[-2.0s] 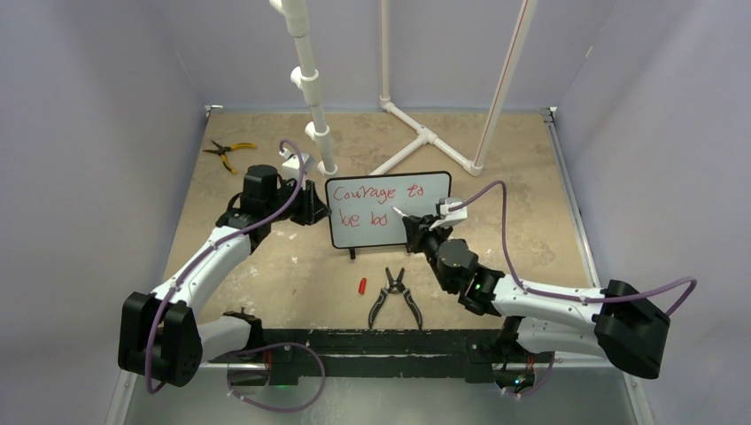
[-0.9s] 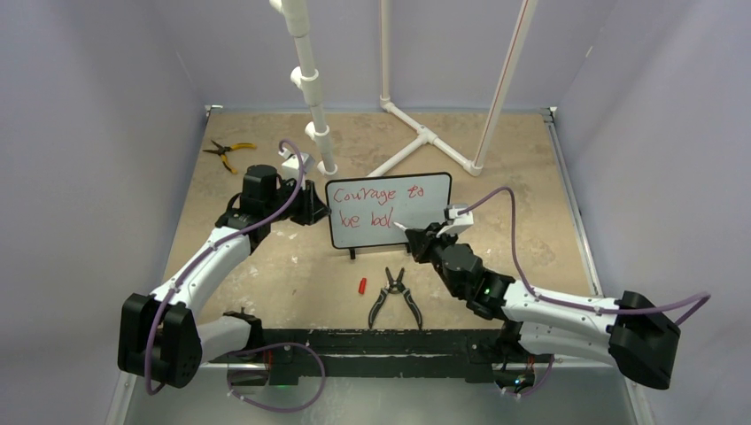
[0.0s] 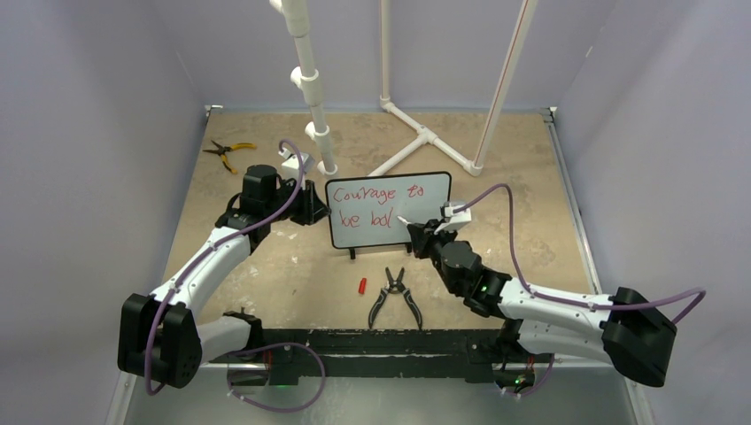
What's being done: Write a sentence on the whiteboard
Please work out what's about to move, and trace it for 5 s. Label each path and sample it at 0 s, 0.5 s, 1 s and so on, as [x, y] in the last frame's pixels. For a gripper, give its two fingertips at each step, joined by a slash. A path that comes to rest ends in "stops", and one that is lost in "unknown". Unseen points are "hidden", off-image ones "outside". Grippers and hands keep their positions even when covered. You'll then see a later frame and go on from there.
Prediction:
white marker: [417, 228] [415, 236] [418, 231] [423, 219] [420, 225] [423, 229] [427, 233] [429, 236] [427, 238] [423, 242] [420, 245]
robot's left gripper: [326, 208]/[330, 210] [326, 208]/[330, 210] [326, 208]/[330, 210] [326, 208]/[330, 210] [326, 208]/[330, 210] [326, 208]/[330, 210] [326, 207]/[330, 209] [325, 207]/[330, 209] [324, 207]/[328, 209] [342, 234]/[347, 237] [358, 276]/[363, 278]
robot's right gripper: [411, 223]/[412, 223] [409, 231]/[410, 231] [412, 225]/[413, 224] [419, 211]/[420, 211] [413, 221]/[414, 221] [415, 230]/[416, 230] [424, 227]/[425, 227] [423, 229]/[424, 229] [420, 226]/[422, 225] [412, 241]/[413, 240] [418, 244]/[419, 243]

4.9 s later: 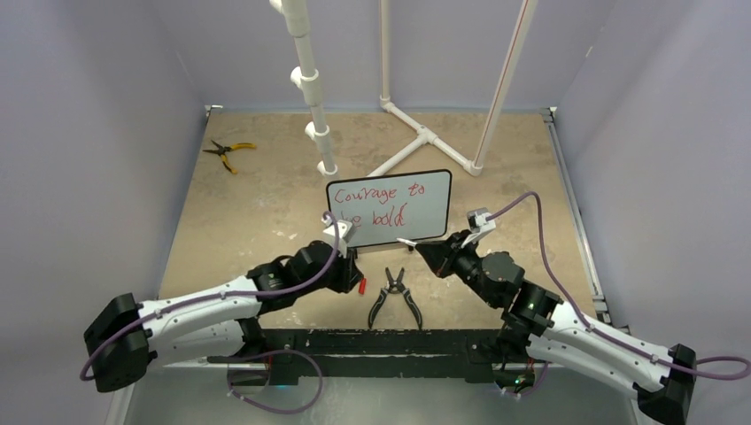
white marker: [420, 245] [421, 246] [422, 247] [421, 249] [418, 251] [413, 254] [406, 258] stops
red marker cap: [363, 285] hidden hidden hidden hidden hidden [373, 270] stops
robot's right gripper: [418, 244]/[419, 243] [418, 246]/[419, 245] [419, 245]/[421, 245] [421, 245]/[422, 245] [415, 245]/[416, 245] [411, 239]/[412, 239] [401, 256]/[402, 255] [406, 255]/[407, 254] [407, 258]/[407, 258] stops

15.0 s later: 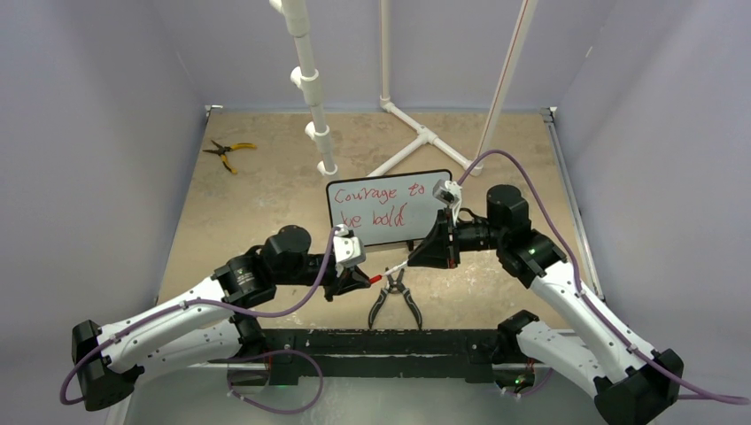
white marker: [407, 263] [406, 264] [405, 264] [408, 252] [415, 234] [425, 241] [433, 260] [439, 265] [435, 278] [424, 293] [419, 299]
robot's left gripper: [370, 281]/[371, 283] [371, 281]/[371, 283] [374, 278]/[375, 280] [378, 267]/[380, 272] [374, 257]/[383, 273] [364, 250]/[377, 263] [335, 232]/[352, 240] [309, 224]/[327, 227] [295, 218]/[316, 220] [256, 203]/[289, 201] [231, 199]/[269, 191]
robot's right gripper: [408, 259]/[408, 258] [407, 259]/[407, 258] [405, 260]/[405, 259] [405, 259]/[405, 258] [414, 231]/[415, 230] [424, 232]/[425, 231] [430, 258]/[431, 259] [434, 254]/[442, 258] [435, 246]/[457, 259] [456, 204]/[483, 211] [478, 192]/[511, 193]

